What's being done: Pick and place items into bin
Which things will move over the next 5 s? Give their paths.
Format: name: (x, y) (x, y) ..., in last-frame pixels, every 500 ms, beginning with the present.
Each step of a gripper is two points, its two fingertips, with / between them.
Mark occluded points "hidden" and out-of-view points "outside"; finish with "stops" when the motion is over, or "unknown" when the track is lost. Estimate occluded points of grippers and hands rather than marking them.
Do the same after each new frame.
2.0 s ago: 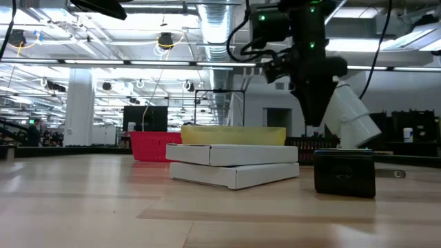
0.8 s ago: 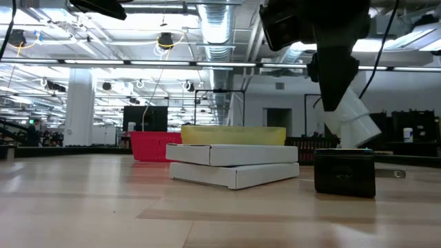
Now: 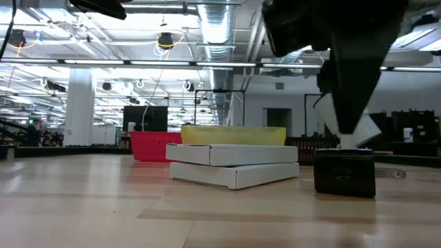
black power adapter: (347, 173) (347, 173) (345, 173) (343, 172) (341, 172) (339, 172) (339, 172) (342, 171) (346, 168) (351, 165) (355, 157)
robot's right gripper: (347, 102)/(342, 130) (343, 107)/(336, 132) (344, 138)/(337, 152) (371, 205)/(355, 204) (352, 196)/(342, 195) (342, 189)/(335, 190) (322, 185)/(320, 188) (329, 186)/(327, 188) (368, 186)/(363, 183) (347, 177)/(344, 175) (358, 169)/(353, 166)

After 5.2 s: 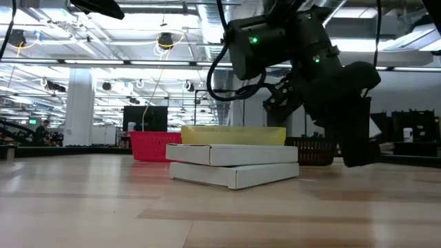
black power adapter: (362, 153) (336, 112) (293, 101) hidden hidden hidden hidden hidden hidden hidden hidden
robot's left gripper: (125, 18)/(121, 13) (125, 18)/(121, 13) (125, 18)/(121, 13) (125, 18)/(121, 13) (125, 18)/(121, 13) (125, 18)/(121, 13) (125, 18)/(121, 13) (125, 18)/(121, 13) (127, 15)/(119, 15) (131, 8)/(124, 6) (118, 43)/(103, 47)
robot's right gripper: (363, 163)/(357, 161) (333, 121)/(329, 122) (290, 108)/(290, 110) (289, 114)/(292, 116) (291, 116)/(293, 117) (289, 114)/(291, 116) (280, 109)/(281, 111) (279, 103)/(279, 101) (312, 126)/(319, 122) (339, 168)/(351, 166) (374, 184)/(378, 177)

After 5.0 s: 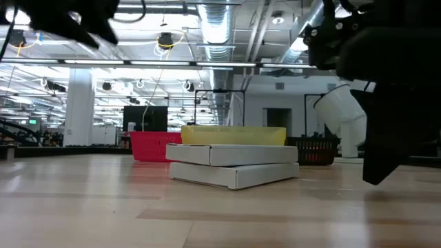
robot's left gripper: (118, 43)/(103, 47) (121, 119)/(100, 132) (150, 148)/(131, 164) (160, 151)/(144, 168) (165, 146)/(140, 172) (175, 137)/(147, 168) (182, 129)/(155, 161) (189, 139)/(163, 171) (196, 141)/(169, 174) (199, 141)/(172, 173) (200, 143)/(172, 175)
robot's right gripper: (374, 184)/(378, 177) (371, 176)/(374, 169) (375, 176)/(377, 168) (366, 175)/(370, 169) stops

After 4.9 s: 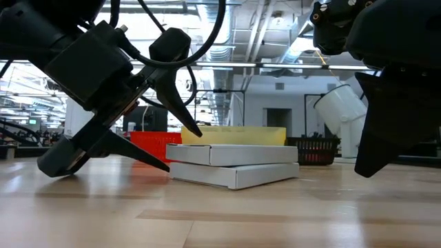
flat white cardboard box: (232, 154) (232, 154) (237, 150) (235, 147) (230, 143) (224, 127) (215, 92) (198, 74) (174, 67) (154, 79) (159, 89)
flat white cardboard box: (234, 174) (234, 174) (235, 174) (235, 174) (240, 174) (245, 175) stops
robot's left gripper: (199, 142)/(172, 175) (200, 148)/(172, 178) (193, 156)/(180, 170) (191, 152)/(181, 164) (187, 145)/(181, 153) (188, 134)/(183, 141) (183, 101)/(181, 108) (173, 43)/(171, 49) (152, 28)/(151, 33) (135, 78)/(133, 82) (139, 89)/(137, 93)

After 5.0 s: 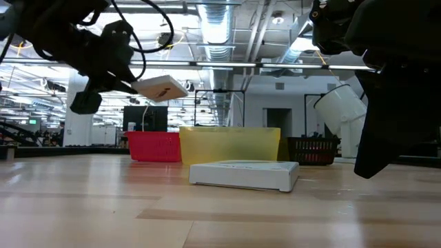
flat white cardboard box: (159, 89) (163, 109) (162, 116) (162, 120) (163, 119) (163, 119) (160, 123) (159, 125) (157, 127) stops
robot's left gripper: (139, 89)/(137, 93) (143, 108)/(141, 112) (143, 111)/(140, 116) (143, 110)/(140, 117) (143, 106)/(140, 113) (143, 109)/(140, 115) (142, 114)/(140, 120) (143, 115)/(140, 123) (144, 111)/(139, 124) stops

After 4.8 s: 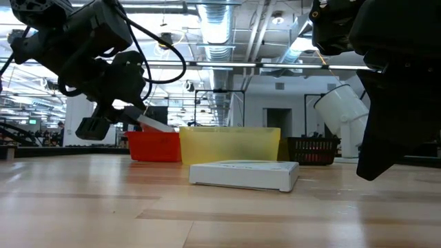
robot's left gripper: (144, 112)/(138, 125) (143, 113)/(136, 126) (145, 104)/(137, 117) (133, 123)/(116, 127) (154, 119)/(140, 121) (156, 167)/(140, 175) (170, 160)/(157, 168) stops
robot's right gripper: (366, 179)/(369, 174) (366, 179)/(369, 174) (366, 179)/(369, 174) (351, 172)/(353, 167) (371, 168)/(373, 166) (350, 169)/(354, 166) (316, 164)/(319, 161) (281, 143)/(285, 141) (272, 157)/(276, 154) (287, 188)/(289, 181) (302, 189)/(304, 181)

